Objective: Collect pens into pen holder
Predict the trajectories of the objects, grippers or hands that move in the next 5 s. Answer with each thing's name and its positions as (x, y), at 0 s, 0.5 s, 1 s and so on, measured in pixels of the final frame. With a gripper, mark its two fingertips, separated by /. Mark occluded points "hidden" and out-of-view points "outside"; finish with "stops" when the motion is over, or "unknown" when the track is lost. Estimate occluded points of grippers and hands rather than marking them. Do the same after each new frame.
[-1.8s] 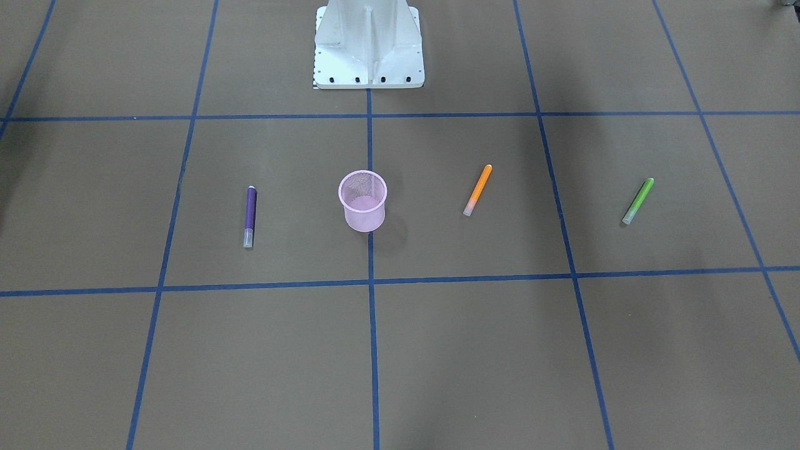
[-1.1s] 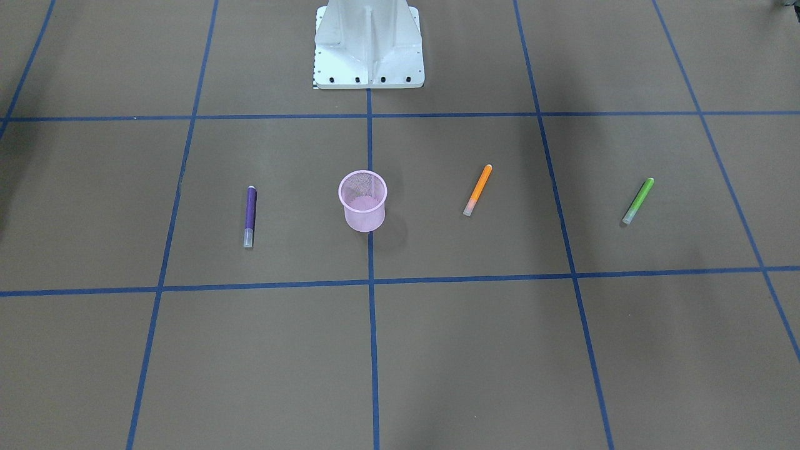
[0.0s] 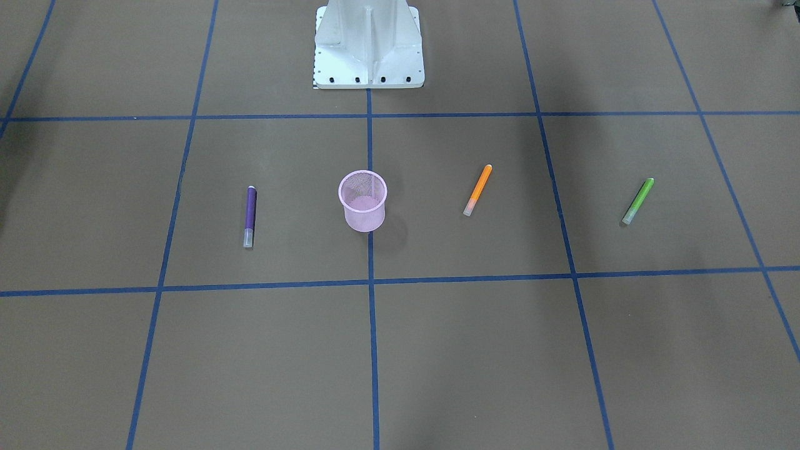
yellow highlighter pen: hidden hidden hidden hidden hidden (222, 207) (284, 199) (337, 194) (356, 200) (364, 202) (362, 202)
robot's left gripper: outside outside outside outside outside/(762, 141) (778, 169)/(735, 154) (780, 180)/(734, 166) (781, 182)/(734, 167) (779, 188)/(731, 173) (753, 212)/(701, 197) (700, 218)/(653, 197)
robot's right gripper: outside outside outside outside (115, 225)/(106, 224) (264, 198)/(257, 197) (321, 184)/(314, 182) (342, 195)/(335, 192) (349, 187)/(342, 184) (352, 175)/(317, 164) (283, 172)/(241, 161)

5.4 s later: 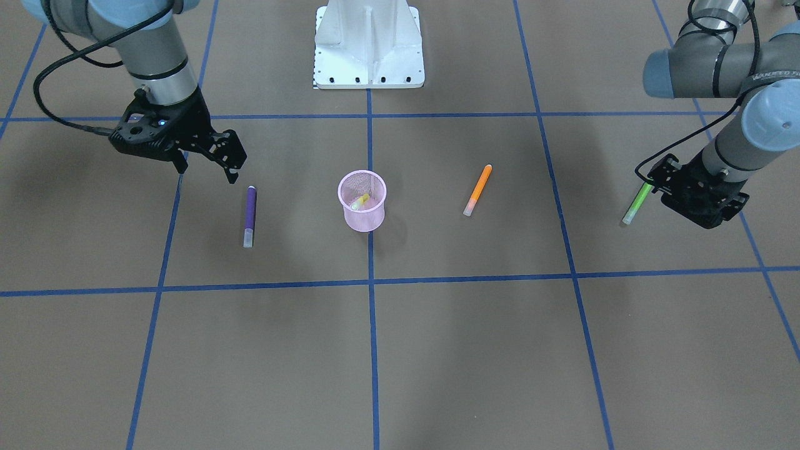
green highlighter pen: (639, 201) (639, 201) (639, 201) (639, 201) (639, 201) (636, 202) (622, 204) (569, 201) (475, 192) (397, 185) (369, 183)
robot's left gripper: (700, 216)/(657, 191) (676, 218)/(637, 195) (667, 212)/(629, 190) (659, 210)/(626, 191) (654, 208)/(629, 194) (648, 205)/(635, 198) (637, 205)/(630, 201) (587, 208)/(580, 204) (486, 197)/(478, 191) (397, 185)/(389, 180) (362, 174)/(355, 170)
robot's right gripper: (234, 181)/(187, 172) (179, 190)/(130, 185) (157, 195)/(107, 190) (153, 196)/(103, 190) (152, 196)/(102, 191) (152, 196)/(102, 191) (148, 198)/(98, 192) (135, 201)/(85, 194) (121, 207)/(71, 201) stops

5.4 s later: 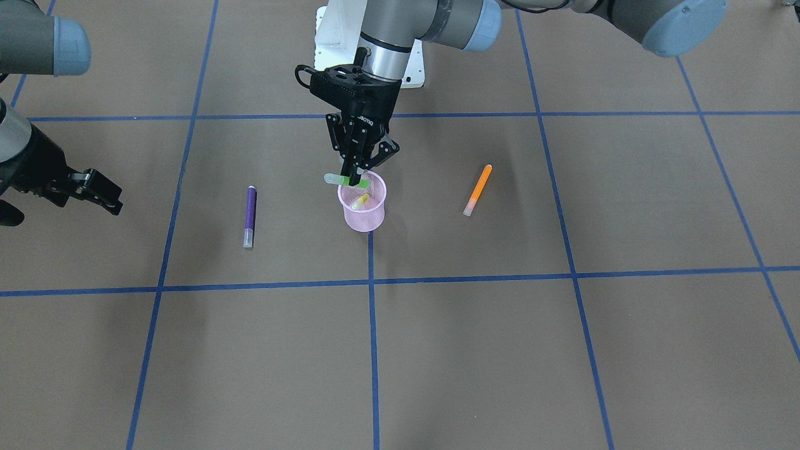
green highlighter pen: (348, 181) (353, 190) (359, 198) stops
robot's left gripper: (352, 184)/(346, 180) (352, 186)/(346, 182) (360, 187)/(339, 174) (436, 206)/(390, 184) (547, 200)/(496, 180) (565, 193)/(515, 175) (565, 191)/(514, 173) stops
robot's right gripper: (118, 210)/(68, 203) (119, 211)/(68, 204) (133, 212)/(83, 206) (212, 196)/(168, 192) (250, 187)/(212, 185) (250, 192)/(211, 193) (259, 206)/(219, 208) (268, 217)/(231, 218) (265, 217)/(239, 218) (254, 218)/(242, 219) (252, 210)/(243, 211)

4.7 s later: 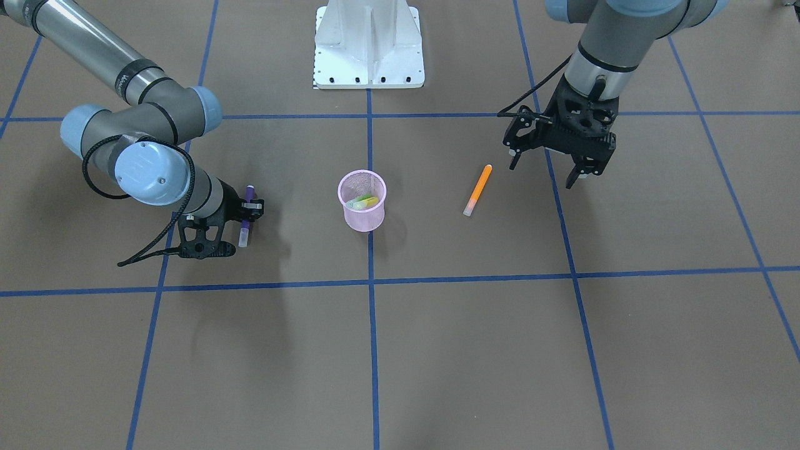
purple highlighter pen: (246, 216) (253, 202) (272, 193) (298, 186) (325, 180) (345, 191) (358, 201) stops
robot's left gripper: (565, 185)/(514, 168) (566, 184)/(515, 167) (565, 183)/(514, 165) (565, 185)/(515, 167) (565, 184)/(514, 166) (565, 183)/(514, 166) (565, 185)/(514, 167) (552, 197)/(505, 179) (526, 194)/(486, 177) (516, 202)/(478, 182) (504, 198)/(466, 179)
robot's right gripper: (252, 218)/(244, 218) (253, 205)/(244, 205) (293, 186)/(285, 184) (322, 178)/(314, 176) (334, 184)/(327, 181) (341, 183)/(333, 181) (353, 176)/(322, 167) (285, 170)/(244, 157) (129, 181)/(80, 169) outside outside

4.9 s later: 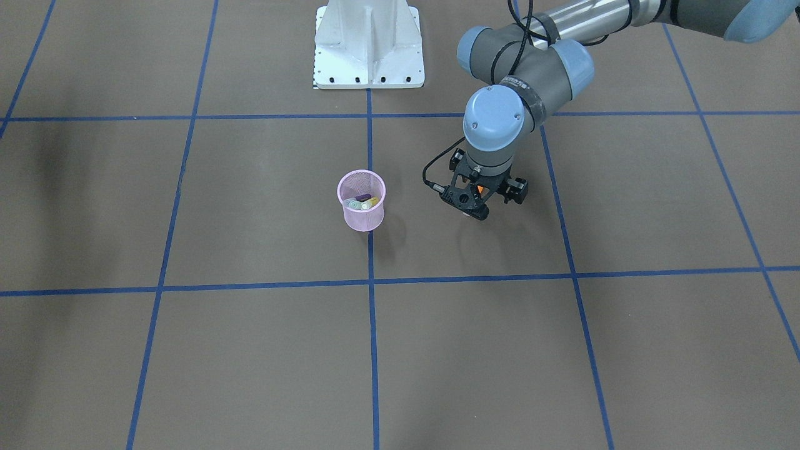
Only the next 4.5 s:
orange highlighter pen: (478, 190) (478, 190) (478, 190) (478, 190) (478, 190) (478, 190) (479, 191) (480, 191) (453, 186) (425, 180)
robot's left gripper: (506, 199)/(468, 180) (491, 194)/(456, 178) (489, 196)/(460, 182) (488, 196)/(465, 186) (486, 195)/(467, 187) (486, 195)/(467, 187) (486, 195)/(469, 187) (485, 194)/(472, 188) (478, 189)/(471, 186) (446, 182)/(439, 179)

